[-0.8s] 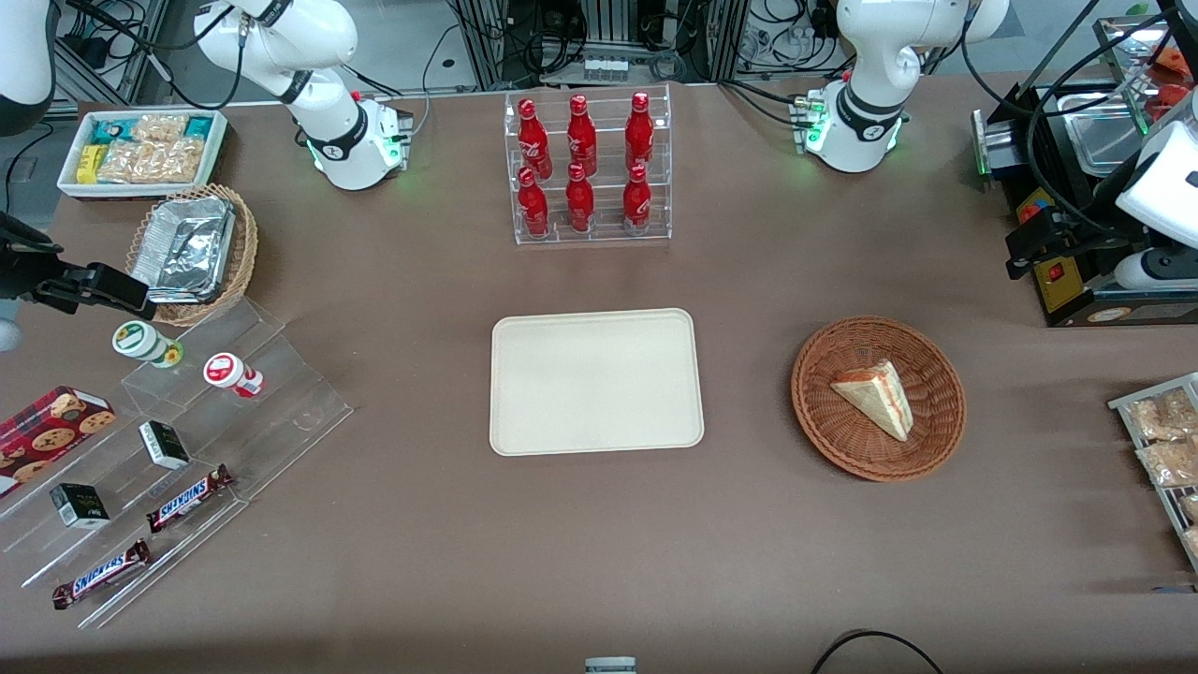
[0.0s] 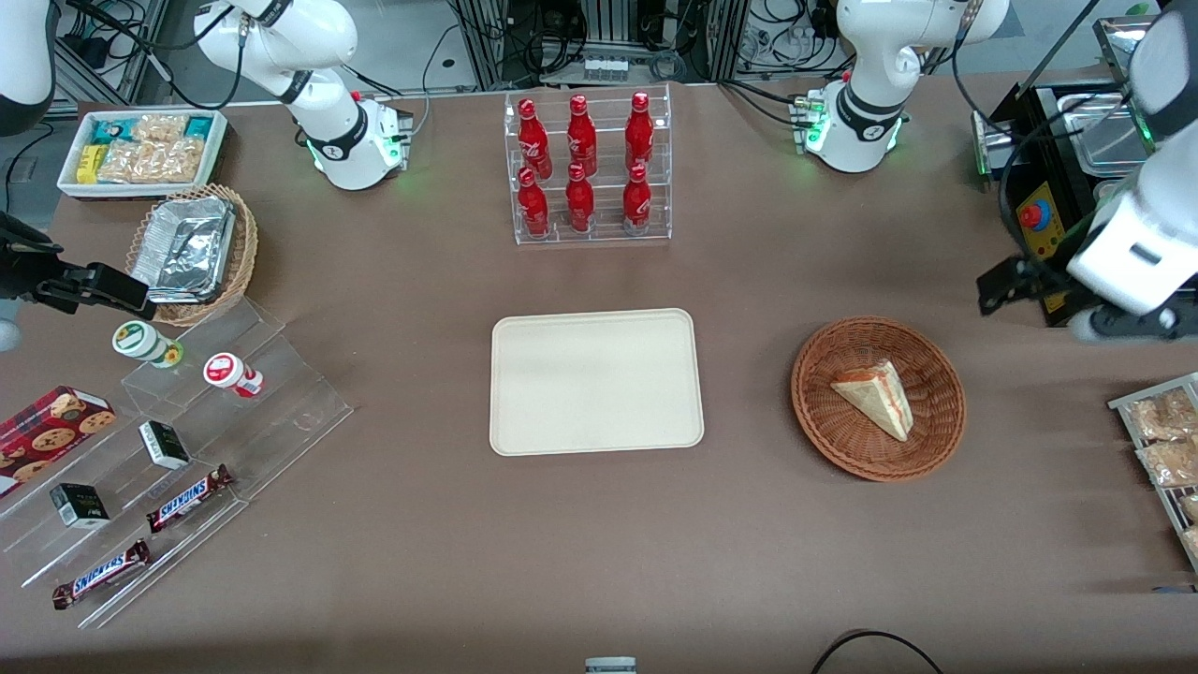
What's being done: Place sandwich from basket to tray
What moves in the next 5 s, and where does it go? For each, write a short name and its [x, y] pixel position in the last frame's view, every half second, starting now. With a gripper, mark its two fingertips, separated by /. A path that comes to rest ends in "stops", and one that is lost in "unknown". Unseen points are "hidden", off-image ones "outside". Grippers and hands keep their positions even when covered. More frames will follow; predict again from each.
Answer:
triangular sandwich: [878, 397] [878, 397] [878, 397] [878, 397] [878, 397] [878, 397] [880, 401] [886, 391] [811, 383] [706, 387] [636, 382]
gripper: [983, 310]/[1062, 307] [934, 369]/[999, 363] [889, 386]/[940, 368] [880, 384]/[924, 359] [867, 387]/[907, 361] [863, 397]/[900, 371] [872, 395]/[886, 385] [884, 381]/[893, 375] [815, 367]/[824, 364] [699, 354]/[709, 354] [622, 355]/[631, 355]

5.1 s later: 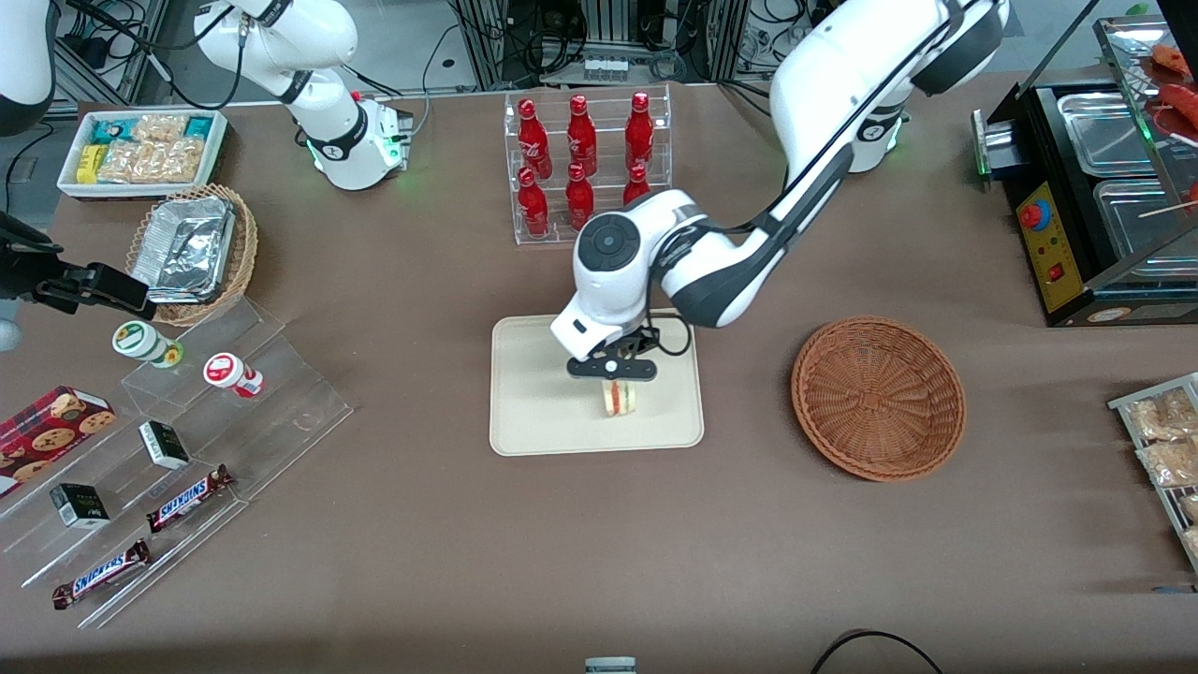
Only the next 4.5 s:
triangular sandwich: [618, 380] [597, 380] stops
gripper: [612, 357]/[621, 357] [594, 360]/[603, 361] [588, 356]/[598, 357] [573, 362]/[617, 366] [587, 364]/[644, 363] [698, 394]/[762, 379] [819, 365]/[892, 356] [909, 335]/[985, 332] [983, 271]/[1061, 270] [982, 256]/[1061, 256]

